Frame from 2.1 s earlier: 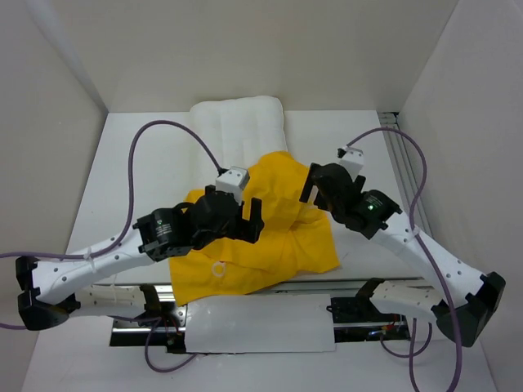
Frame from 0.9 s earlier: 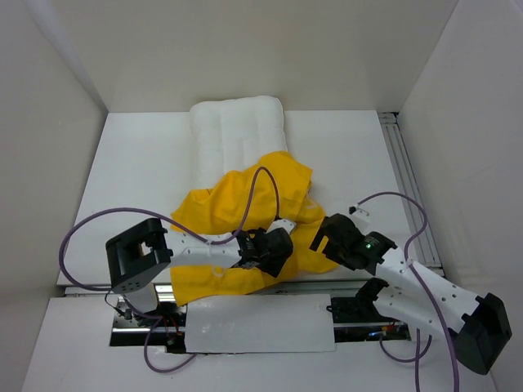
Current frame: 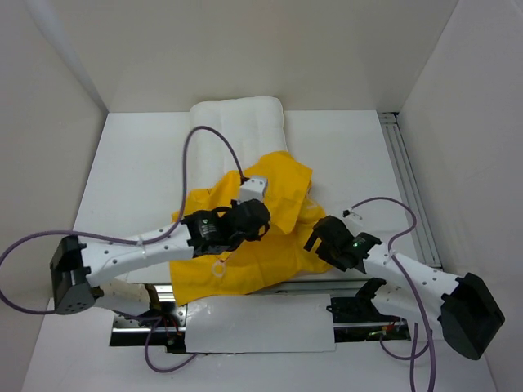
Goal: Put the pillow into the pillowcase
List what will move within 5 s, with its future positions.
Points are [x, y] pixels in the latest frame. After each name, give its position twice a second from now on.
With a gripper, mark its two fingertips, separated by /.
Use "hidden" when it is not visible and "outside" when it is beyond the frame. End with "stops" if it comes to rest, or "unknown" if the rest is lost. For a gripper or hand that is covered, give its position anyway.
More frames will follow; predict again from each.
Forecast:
yellow pillowcase: [248, 231] [243, 224] [239, 212] [260, 213] [279, 213] [277, 214] [278, 212] [280, 207] [270, 181] [242, 172] [224, 213]
robot's left gripper: [256, 221]/[256, 221] [217, 173]/[217, 173] [175, 132]/[175, 132] [60, 88]/[60, 88] [197, 198]/[224, 198] [185, 197]/[212, 195] [198, 197]/[220, 197] [191, 178]/[191, 178] [91, 126]/[91, 126] [50, 168]/[50, 167] [92, 182]/[92, 181]
robot's right gripper: [308, 247]/[331, 261] [315, 246]/[315, 246] [326, 214]/[326, 214] [368, 142]/[368, 142] [379, 172]/[379, 172] [387, 176]/[387, 176] [389, 171]/[389, 171] [392, 169]/[392, 169] [447, 128]/[447, 128] [404, 93]/[404, 93] [263, 126]/[263, 126]

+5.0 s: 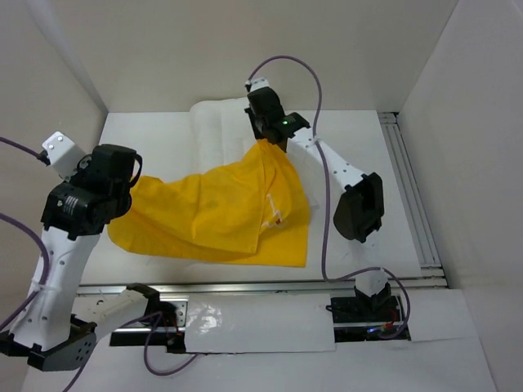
yellow pillowcase: [223, 214] [218, 208] [210, 205] [195, 209] [195, 206] [191, 207] [191, 207] [191, 207] [189, 206] [214, 216] [254, 233]
white pillow: [243, 162] [243, 162] [243, 162] [243, 162] [243, 162] [243, 162] [243, 162] [243, 162] [243, 161] [280, 164] [339, 170]
robot's left gripper: [92, 182]/[92, 181] [85, 204]/[85, 204] [39, 203]/[39, 202] [43, 203]/[51, 173] [186, 151]/[215, 145] [264, 183]/[293, 186] [267, 189]/[294, 191] [276, 191]/[278, 191] [260, 183]/[260, 183] [256, 184]/[256, 184] [275, 189]/[275, 189]
robot's right gripper: [263, 126]/[263, 126] [289, 113]/[289, 113] [282, 103]/[282, 103] [242, 128]/[266, 120] [317, 132]/[345, 137] [330, 179]/[354, 188] [325, 185]/[348, 193] [316, 189]/[338, 194] [283, 197]/[305, 198] [329, 185]/[329, 185] [385, 185]/[403, 199]

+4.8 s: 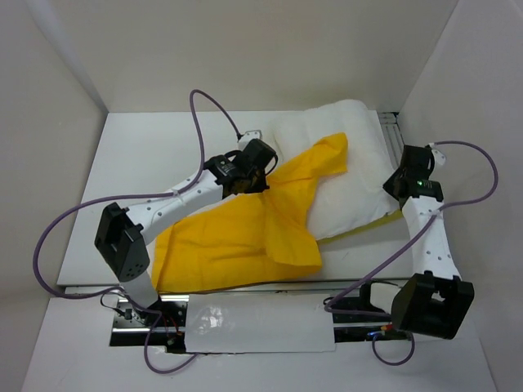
yellow pillowcase: [254, 232] [254, 234] [256, 231] [256, 231] [256, 231] [256, 231] [258, 230] [264, 228] [274, 216] [248, 180] [182, 143]
robot's left gripper: [260, 185]/[261, 185] [302, 199]/[302, 199] [278, 212]/[303, 225] [201, 216]/[227, 213] [209, 226]/[218, 225] [186, 205]/[186, 205] [171, 217]/[196, 208] [159, 242]/[183, 231] [181, 228]/[192, 224] [122, 149]/[122, 149] [25, 131]/[25, 131]
robot's right gripper: [390, 188]/[394, 191] [369, 168]/[393, 184] [346, 168]/[370, 182] [315, 175]/[340, 183] [316, 178]/[339, 184] [320, 182]/[320, 182] [341, 168]/[341, 168] [362, 174]/[362, 174] [374, 176]/[374, 176] [337, 141]/[337, 141] [312, 100]/[312, 100]

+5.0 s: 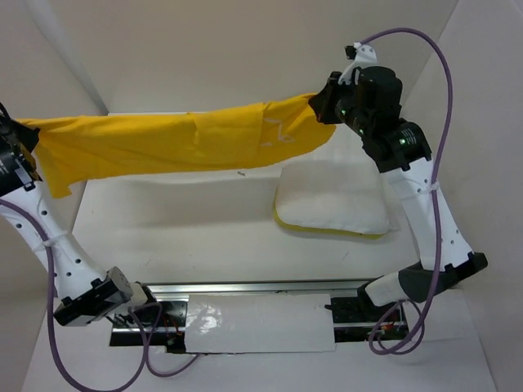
yellow pillowcase: [180, 142] [184, 164] [186, 176] [190, 175] [193, 175] [193, 175] [203, 177] [221, 180] [245, 186] [248, 187] [239, 176]
white pillow: [332, 171] [332, 171] [332, 170] [346, 168] [368, 167] [372, 167] stops
robot's left gripper: [25, 131]/[25, 131] [67, 160]/[69, 157] [86, 156]/[106, 136] [152, 192]/[176, 178] [131, 216]/[151, 197] [98, 231]/[110, 207] [92, 227]/[102, 203] [117, 209]/[132, 187] [139, 230]/[158, 212] [150, 229]/[150, 229] [131, 171]/[131, 171]
robot's right gripper: [312, 100]/[312, 100] [267, 112]/[267, 112] [266, 143]/[289, 142] [278, 183]/[303, 183] [315, 176]/[339, 184] [270, 180]/[295, 180] [276, 180]/[286, 181] [310, 168]/[310, 168] [343, 148]/[343, 148] [345, 153]/[345, 153] [334, 129]/[334, 129]

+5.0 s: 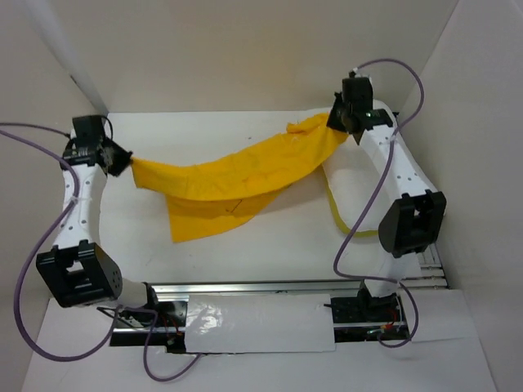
yellow pillowcase: [240, 180] [201, 86] [205, 154] [213, 195] [212, 207] [212, 207] [212, 207] [200, 208] stops
robot's left gripper: [129, 161]/[129, 161] [43, 64]/[43, 64] [105, 188]/[105, 188] [102, 218]/[102, 218] [74, 221]/[86, 193] [132, 190]/[152, 170] [163, 215]/[182, 200] [135, 212]/[151, 194] [121, 211]/[136, 191] [169, 186]/[190, 173] [186, 197]/[209, 187]
robot's right gripper: [331, 122]/[331, 122] [326, 14]/[326, 14] [297, 187]/[297, 187] [320, 203]/[321, 203] [306, 196]/[332, 196] [286, 210]/[311, 208] [277, 216]/[301, 215] [239, 239]/[262, 232] [246, 220]/[271, 214] [333, 171]/[360, 180] [316, 127]/[340, 128]

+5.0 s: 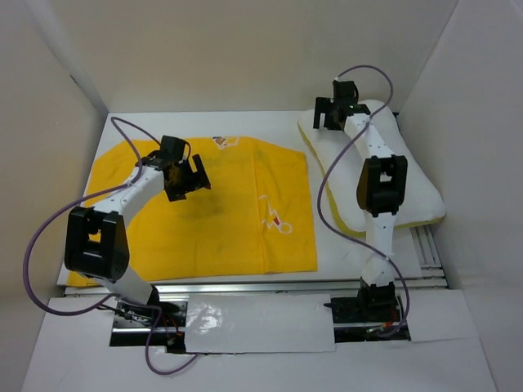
white pillow: [372, 167] [364, 170] [353, 189] [343, 209] [343, 210] [345, 209] [371, 194] [372, 199] stops
robot's left gripper: [186, 197]/[209, 187] [192, 188]/[216, 179] [192, 186]/[216, 178] [187, 189]/[211, 180] [190, 205]/[216, 197] [187, 205]/[212, 198] [241, 197]/[259, 197] [240, 193]/[252, 193] [243, 195]/[256, 195] [247, 205]/[261, 206] [246, 207]/[260, 208]
robot's right gripper: [316, 127]/[340, 128] [320, 129]/[320, 129] [307, 153]/[307, 153] [300, 201]/[326, 196] [260, 199]/[288, 198] [282, 196]/[282, 196] [330, 158]/[330, 158] [328, 168]/[328, 168] [332, 167]/[332, 167] stops

